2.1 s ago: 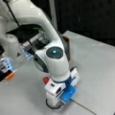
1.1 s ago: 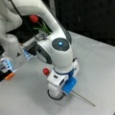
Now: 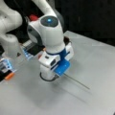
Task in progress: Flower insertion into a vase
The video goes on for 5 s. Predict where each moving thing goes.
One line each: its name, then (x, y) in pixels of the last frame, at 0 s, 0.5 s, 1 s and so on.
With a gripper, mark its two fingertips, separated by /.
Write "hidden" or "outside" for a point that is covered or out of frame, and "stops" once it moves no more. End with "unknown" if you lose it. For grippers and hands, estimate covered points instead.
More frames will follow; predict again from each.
red tulip with a long stem: (63, 72) (61, 68) (59, 63) (54, 57) (47, 49) (45, 42) (44, 35) (43, 30) (43, 28) (43, 26) (43, 25)
red tulip with forked leaves: (49, 36) (49, 36) (49, 36) (50, 35) (52, 34) (54, 33) (56, 32) (58, 32) (59, 32) stops
gripper: (60, 72)/(61, 72) (58, 68)/(59, 67) (56, 64)/(57, 63) (49, 57)/(50, 57) (43, 49)/(43, 49) (43, 42)/(43, 42) (42, 36)/(42, 35) (42, 32)/(43, 31) (43, 29)/(43, 29) (42, 28)/(43, 27) (42, 26)/(43, 26)

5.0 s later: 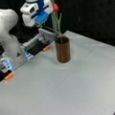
red tulip with a long stem: (43, 25) (42, 25) (41, 24) (41, 22) (40, 20) (44, 21) (46, 21) (47, 23) (50, 29) (52, 31) (52, 31)
gripper: (42, 26)/(43, 26) (40, 25)/(40, 25) (39, 25)/(40, 25) (41, 24)/(41, 23) (38, 22)/(39, 22) (44, 22)/(44, 22) (45, 23)/(46, 23) (46, 24)/(46, 24) (51, 32)/(51, 31) (53, 33)/(53, 33) (53, 34)/(53, 33)

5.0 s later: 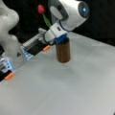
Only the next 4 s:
gripper: (53, 34)/(53, 33) (53, 34)/(53, 33) (51, 36)/(55, 34) (48, 39)/(57, 33) (47, 40)/(58, 34) (50, 44)/(61, 37) (52, 46)/(63, 38) (53, 46)/(64, 38) (53, 48)/(65, 40)

